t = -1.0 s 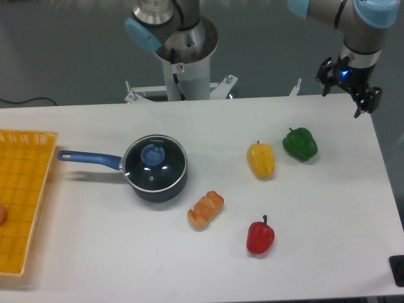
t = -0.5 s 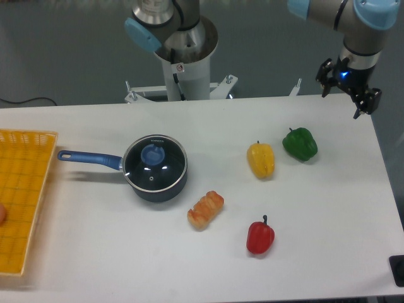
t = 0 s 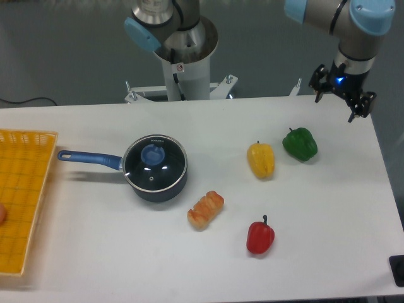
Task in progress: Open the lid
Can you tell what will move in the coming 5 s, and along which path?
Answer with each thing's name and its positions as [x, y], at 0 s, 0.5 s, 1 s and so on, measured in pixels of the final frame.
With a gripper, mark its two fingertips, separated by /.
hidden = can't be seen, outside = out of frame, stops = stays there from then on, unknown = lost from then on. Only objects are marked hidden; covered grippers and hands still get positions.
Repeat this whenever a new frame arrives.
gripper: [350, 119]/[320, 101] [339, 129]/[307, 112] [307, 150]/[273, 137] [286, 160]/[252, 146] [255, 164]/[221, 152] [237, 161]/[203, 152] [212, 165]/[179, 154] [186, 165]/[155, 152] [168, 163]/[139, 148] [162, 161]/[134, 146] [162, 163]/[134, 148]

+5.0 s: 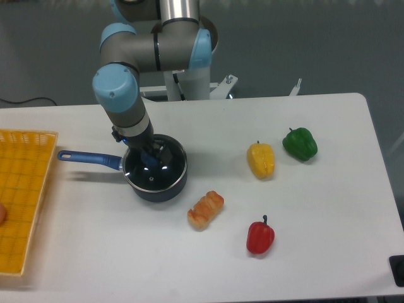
glass lid with blue knob: [155, 163] [155, 163] [155, 162] [155, 162] [155, 162] [155, 162] [155, 161] [156, 160] [166, 163] [179, 166] [193, 168]
gripper: [162, 163]/[134, 148] [161, 162]/[134, 147] [161, 161]/[135, 146] [163, 161]/[137, 147] [165, 161]/[140, 147] [162, 161]/[144, 151] [160, 160]/[147, 152] [161, 157]/[148, 150] [170, 161]/[156, 154] [185, 164]/[171, 156] [201, 166]/[187, 158]

